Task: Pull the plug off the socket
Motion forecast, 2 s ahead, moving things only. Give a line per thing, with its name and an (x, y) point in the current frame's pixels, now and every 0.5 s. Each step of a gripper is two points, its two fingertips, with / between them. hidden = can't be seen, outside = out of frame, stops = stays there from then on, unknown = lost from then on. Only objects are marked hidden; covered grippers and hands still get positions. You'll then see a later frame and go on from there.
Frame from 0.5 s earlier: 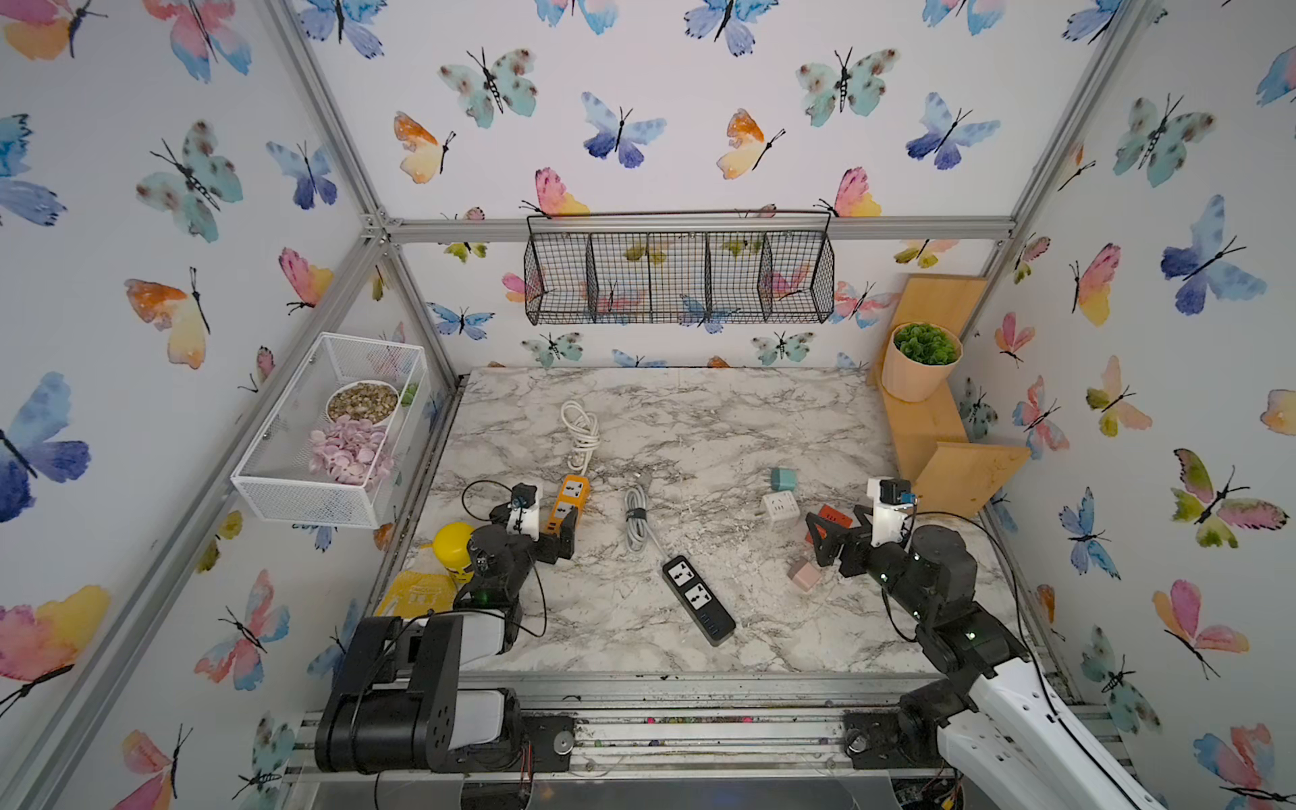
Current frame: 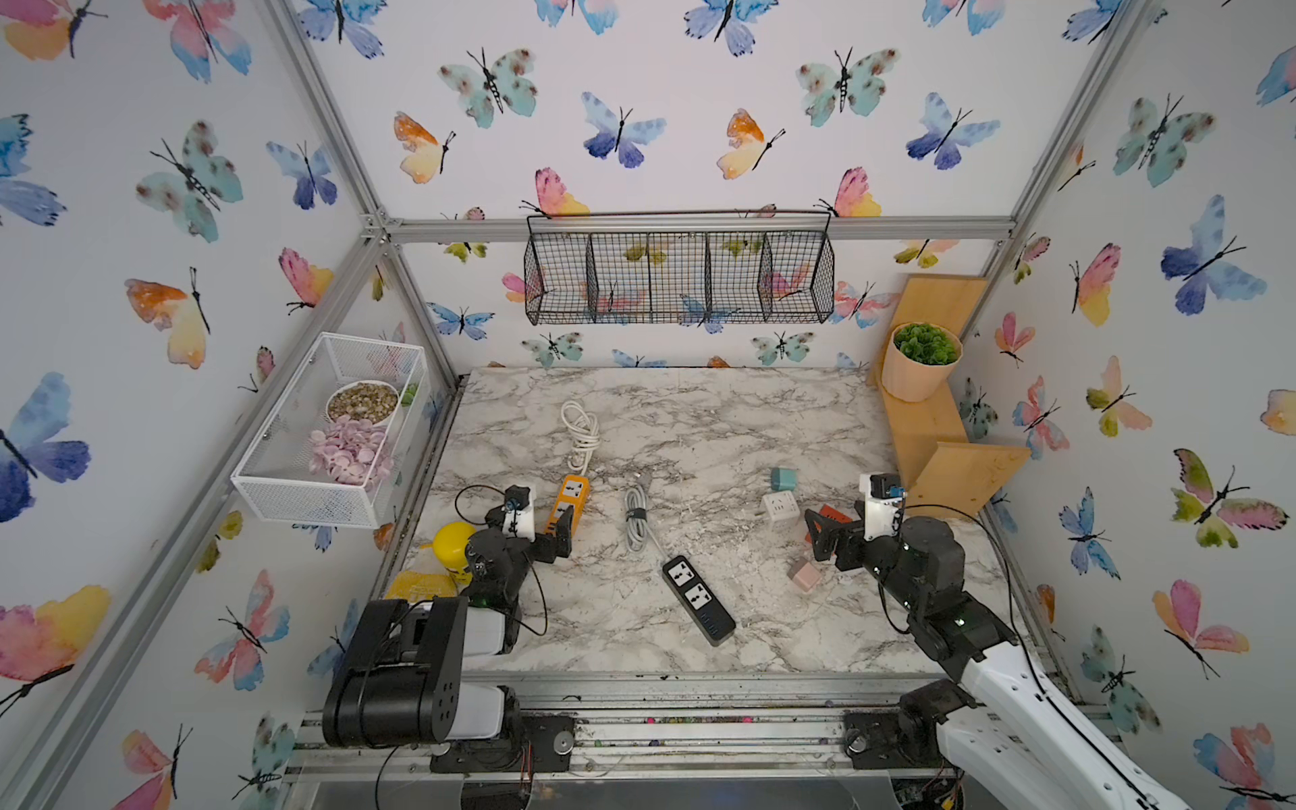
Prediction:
right gripper: (806, 512)/(855, 502) (806, 510)/(850, 498) (826, 498)/(867, 491) (835, 491)/(877, 488) (840, 490)/(882, 488)

